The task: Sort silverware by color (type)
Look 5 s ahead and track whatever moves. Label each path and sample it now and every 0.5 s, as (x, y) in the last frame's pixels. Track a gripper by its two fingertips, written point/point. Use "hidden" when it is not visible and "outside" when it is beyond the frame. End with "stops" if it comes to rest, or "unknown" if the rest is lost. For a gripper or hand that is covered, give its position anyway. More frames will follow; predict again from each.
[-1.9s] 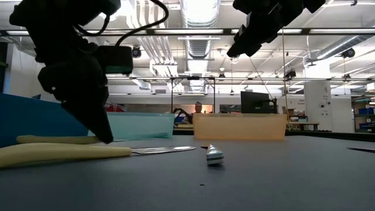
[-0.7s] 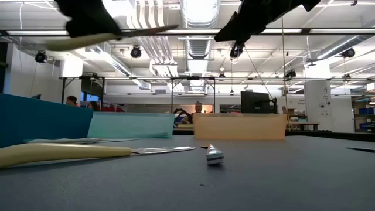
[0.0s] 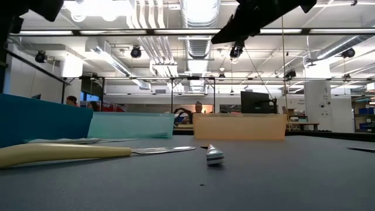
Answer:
knife with pale yellow handle: (25, 62) (26, 69) (27, 83) hidden hidden (6, 93) hidden hidden hidden hidden hidden
robot's left gripper: outside outside outside (7, 90)/(8, 90) (14, 101)/(15, 101) (16, 101)/(16, 101) (25, 106)/(26, 105) (20, 118)/(21, 118) stops

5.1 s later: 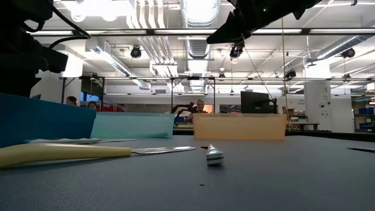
knife with teal and silver handle: (214, 154) (214, 154) (214, 154) (214, 154) (214, 154) (214, 154) (214, 154) (214, 154) (214, 154) (216, 155) (240, 152)
robot's left gripper: (20, 119)/(22, 120) (33, 105)/(35, 104) (85, 60)/(84, 57) (113, 48)/(111, 48) (128, 45)/(125, 44) (124, 37)/(122, 36) (122, 38)/(120, 37) (122, 39)/(120, 38) (121, 42)/(119, 40) (121, 44)/(119, 42) (121, 46)/(119, 44)
robot's right gripper: (207, 42)/(207, 43) (207, 43)/(207, 43) (205, 38)/(206, 39) (204, 28)/(204, 30) (193, 39)/(193, 42) (200, 72)/(202, 75) (219, 94)/(222, 96) (214, 99)/(218, 101) (208, 130)/(223, 134) (209, 146)/(229, 149) (227, 152)/(237, 152)

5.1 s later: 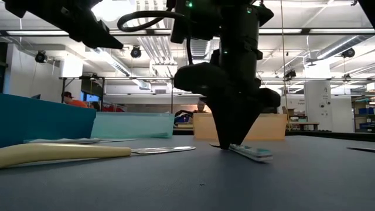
knife with teal and silver handle: (246, 152) (259, 146) (244, 124) (201, 83) (166, 68) (162, 62) (172, 64) (175, 65) (172, 63) stops
robot's left gripper: (121, 47)/(119, 45) (123, 51)/(121, 49) (126, 46)/(124, 44) (130, 25)/(128, 23) (125, 13)/(124, 12) (122, 6)/(123, 5) (133, 30)/(134, 30) (138, 40)/(139, 39) (142, 39)/(145, 36) (147, 41)/(150, 37) (157, 43)/(159, 38)
robot's right gripper: (230, 152)/(237, 152) (235, 152)/(236, 152) (224, 123)/(224, 123) (187, 76)/(187, 76) (157, 59)/(157, 59) (159, 54)/(160, 54) (173, 60)/(173, 60) (173, 61)/(174, 61) (171, 60)/(171, 60) (171, 60)/(171, 60) (168, 58)/(168, 58)

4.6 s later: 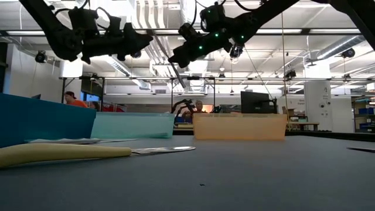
knife with teal and silver handle: (171, 62) (171, 63) (170, 66) (169, 70) (169, 73) (181, 123) (189, 138) stops
robot's left gripper: (148, 42)/(151, 38) (159, 43)/(161, 38) (161, 42)/(163, 38) (162, 42)/(162, 42) (156, 51)/(156, 51) (140, 55)/(140, 55) (138, 53)/(138, 53) (142, 47)/(142, 47) (148, 31)/(148, 31) (148, 19)/(148, 19) (149, 19)/(149, 19)
robot's right gripper: (170, 60)/(171, 60) (168, 59)/(169, 59) (169, 59)/(169, 59) (168, 61)/(169, 60) (169, 65)/(171, 64) (170, 69)/(172, 69) (173, 78)/(175, 77) (182, 87)/(182, 87) (183, 92)/(183, 92) (187, 113)/(187, 113) (186, 124)/(186, 124)

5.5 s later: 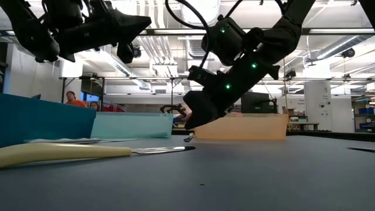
knife with teal and silver handle: (189, 138) (189, 138) (189, 138) (186, 138) (186, 138) (186, 138) (186, 138) (186, 138) (185, 139) (179, 140) (179, 139)
robot's left gripper: (149, 20)/(149, 20) (149, 20)/(149, 20) (149, 20)/(149, 20) (150, 21)/(150, 21) (151, 24)/(151, 24) (159, 41)/(159, 41) (161, 37)/(161, 37) (163, 33)/(163, 33) (165, 28)/(165, 28) stops
robot's right gripper: (187, 128)/(187, 128) (188, 129)/(188, 129) (183, 136)/(183, 136) (174, 137)/(174, 137) (171, 117)/(171, 117) (192, 99)/(192, 99) (185, 119)/(185, 119) (186, 133)/(186, 133) (180, 136)/(180, 136) (171, 138)/(171, 138) (162, 118)/(162, 118)

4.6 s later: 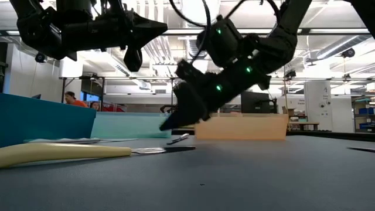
robot's left gripper: (165, 27)/(165, 27) (166, 32)/(166, 32) (166, 60)/(166, 60) (180, 97)/(180, 97) (179, 120)/(179, 120) (179, 116)/(179, 116) (171, 114)/(177, 115) (180, 121)/(189, 122) (176, 127)/(185, 128) (174, 137)/(182, 137) (175, 141)/(182, 142)
robot's right gripper: (163, 131)/(163, 131) (166, 115)/(166, 115) (197, 89)/(197, 89) (205, 73)/(205, 73) (206, 73)/(206, 73) (206, 73)/(206, 73) (221, 69)/(221, 69) (225, 68)/(225, 68) stops

